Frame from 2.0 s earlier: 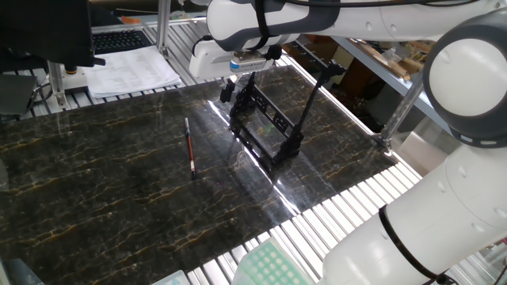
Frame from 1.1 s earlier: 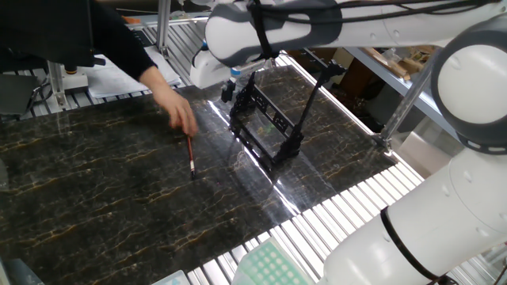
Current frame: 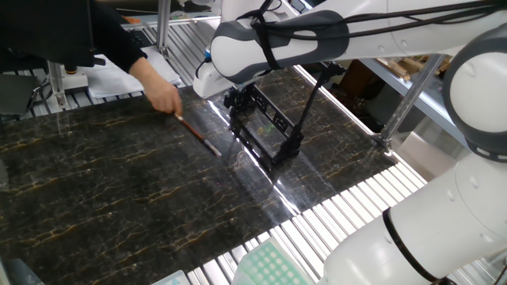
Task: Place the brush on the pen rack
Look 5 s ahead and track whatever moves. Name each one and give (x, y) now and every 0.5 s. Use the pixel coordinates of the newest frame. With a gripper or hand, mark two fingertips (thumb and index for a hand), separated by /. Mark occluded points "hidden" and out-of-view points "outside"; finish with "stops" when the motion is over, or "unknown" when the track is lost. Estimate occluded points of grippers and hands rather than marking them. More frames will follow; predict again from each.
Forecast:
human hand: (178, 110)/(179, 116) (181, 112)/(184, 117) (178, 92)/(180, 99) (169, 68)/(168, 76) outside outside outside outside outside outside outside

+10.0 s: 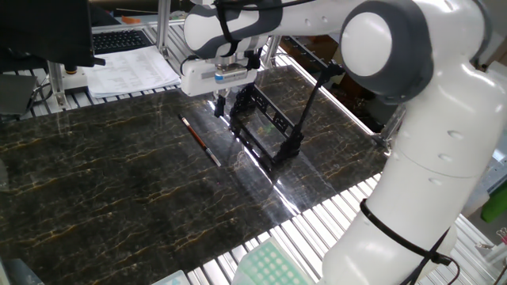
gripper: (219, 117)/(219, 117) (213, 120)/(213, 120) (212, 121)/(212, 121) (213, 121)/(213, 121) (211, 123)/(211, 123) (207, 128)/(207, 128) (203, 134)/(203, 134) (202, 136)/(202, 136) stops

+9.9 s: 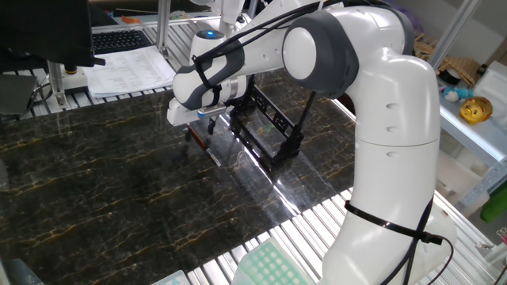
gripper: (198, 138)/(198, 138) (205, 136)/(191, 140) (209, 135)/(186, 143) (209, 135)/(185, 142) (208, 135)/(185, 143) (208, 135)/(185, 143) (208, 135)/(185, 143) (208, 135)/(185, 143) (208, 135)/(185, 143) (208, 135)/(185, 143) (198, 136)/(197, 137)

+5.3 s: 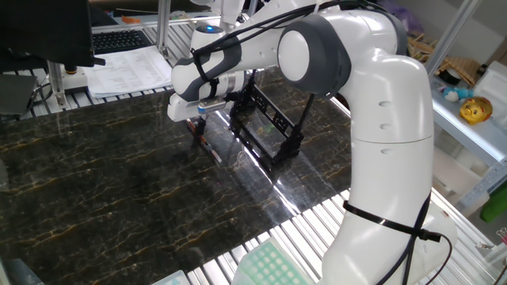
brown calligraphy brush: (200, 136) (204, 129) (208, 122) (211, 121) (215, 120) (219, 119) (222, 118) (222, 116) (222, 112) (225, 105) (227, 98)
gripper: (198, 135)/(198, 135) (200, 126)/(199, 126) (207, 120)/(207, 120) (209, 120)/(209, 120) (215, 117)/(214, 117) (220, 116)/(219, 116) (222, 115)/(221, 115) (221, 116)/(221, 116) (222, 115)/(221, 115) (225, 100)/(225, 100) (232, 91)/(232, 91)

